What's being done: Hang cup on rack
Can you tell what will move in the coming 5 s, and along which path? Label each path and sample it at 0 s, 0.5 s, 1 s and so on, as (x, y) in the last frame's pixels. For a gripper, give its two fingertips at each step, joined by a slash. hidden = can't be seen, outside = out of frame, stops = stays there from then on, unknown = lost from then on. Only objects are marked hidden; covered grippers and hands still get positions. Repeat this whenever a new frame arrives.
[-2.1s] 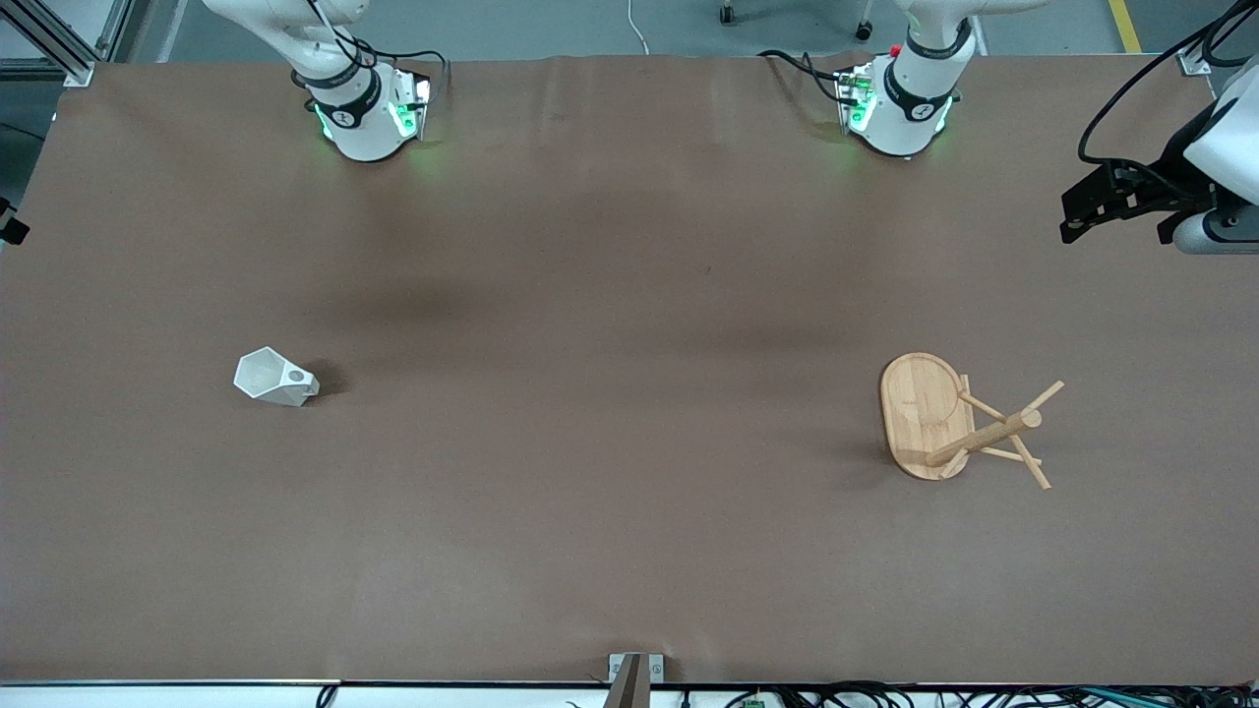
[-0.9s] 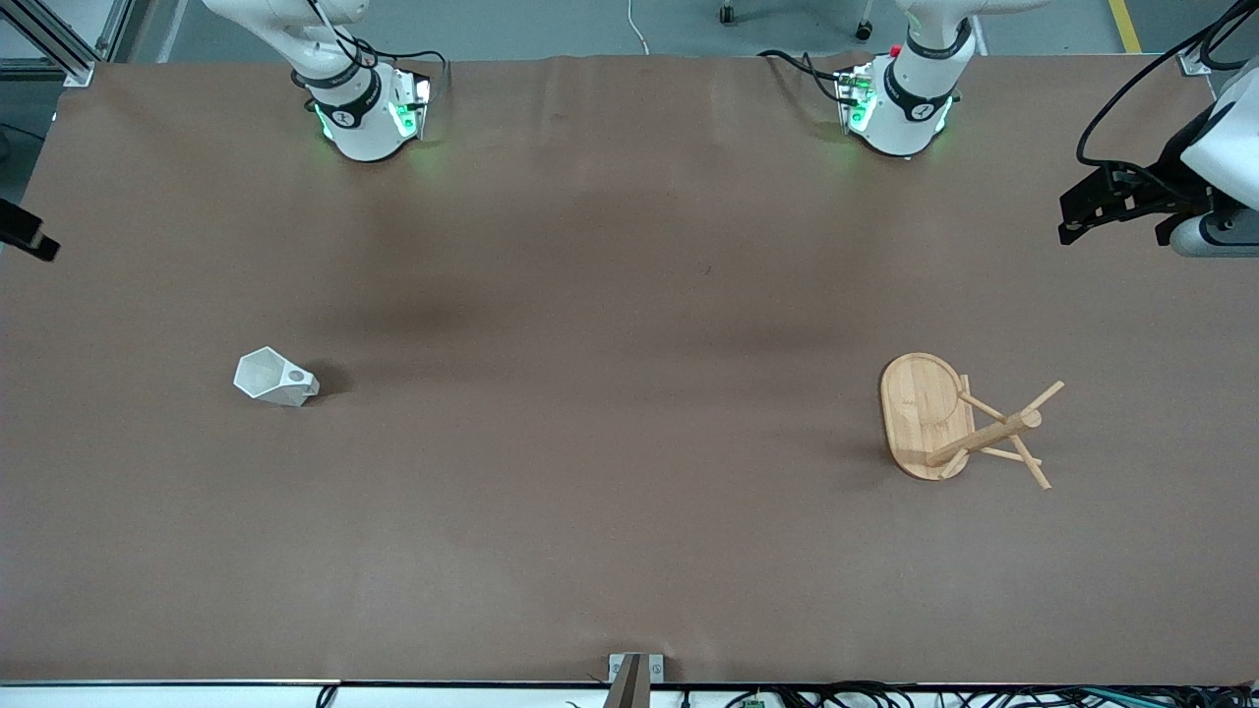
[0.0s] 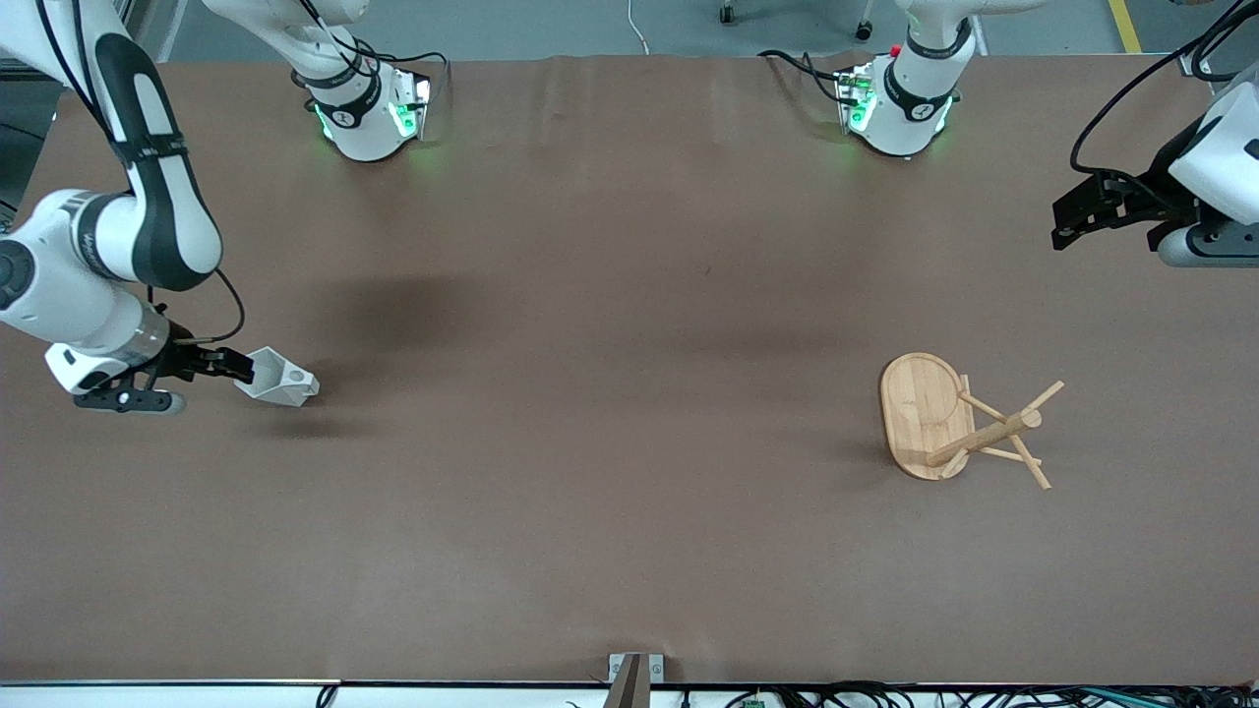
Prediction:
white faceted cup: (275, 378) (275, 378) (275, 378) (278, 378) (279, 374) (273, 346) (352, 311) (490, 267) (589, 225) (610, 202) (612, 195)
robot's left gripper: (1059, 242)/(1147, 243) (1059, 242)/(1147, 243) (1056, 242)/(1145, 243) (1054, 245)/(1142, 246) (1016, 241)/(1103, 248) (990, 236)/(1076, 246) (792, 185)/(866, 223) (638, 123)/(692, 183) (614, 155)/(648, 223) (627, 168)/(654, 236) (639, 145)/(664, 214)
robot's right gripper: (191, 375)/(246, 378) (205, 382)/(257, 381) (226, 377)/(266, 376) (252, 380)/(267, 379) (260, 378)/(262, 378) (247, 348)/(249, 348) (354, 315)/(355, 314) (491, 271)/(491, 270) (589, 229)/(590, 228) (609, 206)/(610, 205) (610, 202)/(611, 201)

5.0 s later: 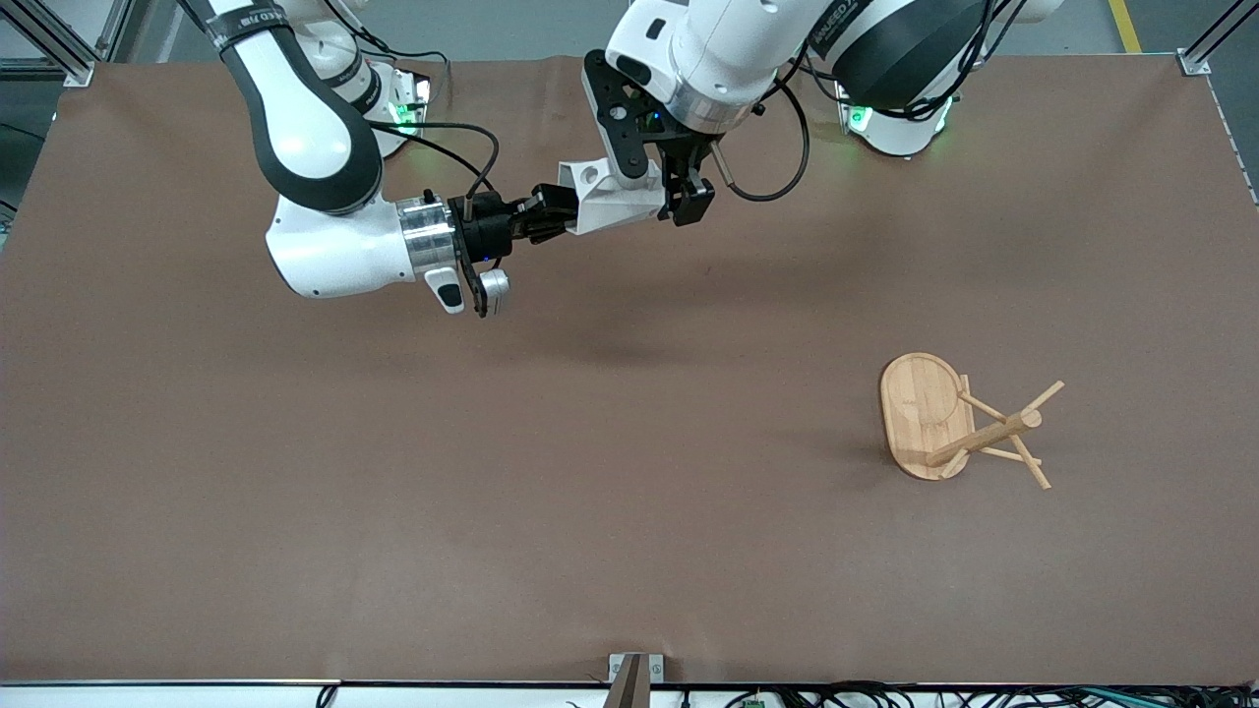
white faceted cup: (612, 195) (612, 195) (612, 198) (612, 201) (612, 204) (662, 248) (724, 297) (807, 340) (874, 358) (890, 387) (908, 398)
robot's left gripper: (639, 145)/(664, 214) (627, 149)/(652, 218) (610, 164)/(632, 229) (608, 170)/(627, 225) (609, 174)/(633, 227) (642, 188)/(673, 237) (719, 258)/(771, 291) (779, 301)/(832, 321) (870, 329)/(923, 344) (870, 359)/(919, 374) (886, 368)/(934, 383)
robot's right gripper: (610, 202)/(611, 201) (612, 200)/(613, 199) (610, 204)/(611, 203) (609, 206)/(609, 205) (605, 208)/(611, 196) (462, 249)/(484, 225) (216, 321)/(273, 312) (40, 290)/(122, 291) outside/(78, 221) outside/(66, 221) outside/(63, 219)

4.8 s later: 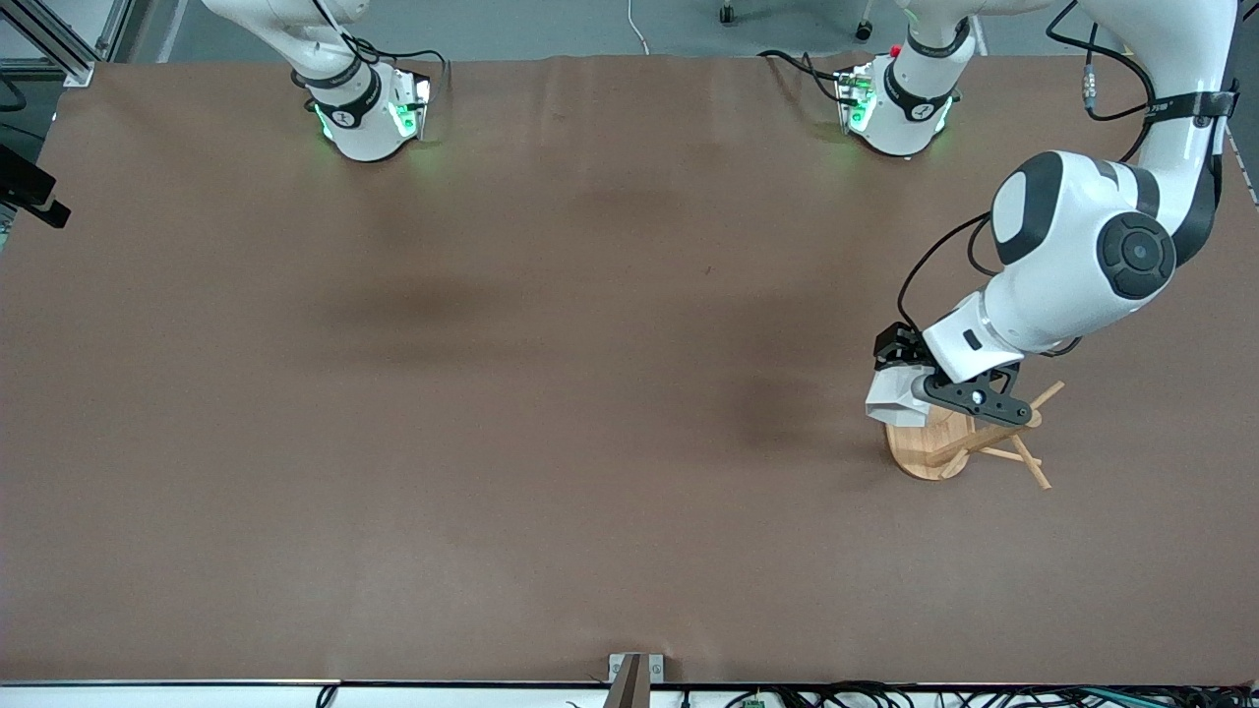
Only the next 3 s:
white faceted cup: (899, 395) (920, 401) (932, 406) (944, 410) (954, 415) (958, 420) (963, 426)
robot's left gripper: (882, 365)/(930, 381) (903, 373)/(951, 386) (915, 379)/(964, 391) (927, 381)/(976, 394) (929, 382)/(989, 397) (954, 363)/(1020, 374) (1017, 297)/(1098, 307)

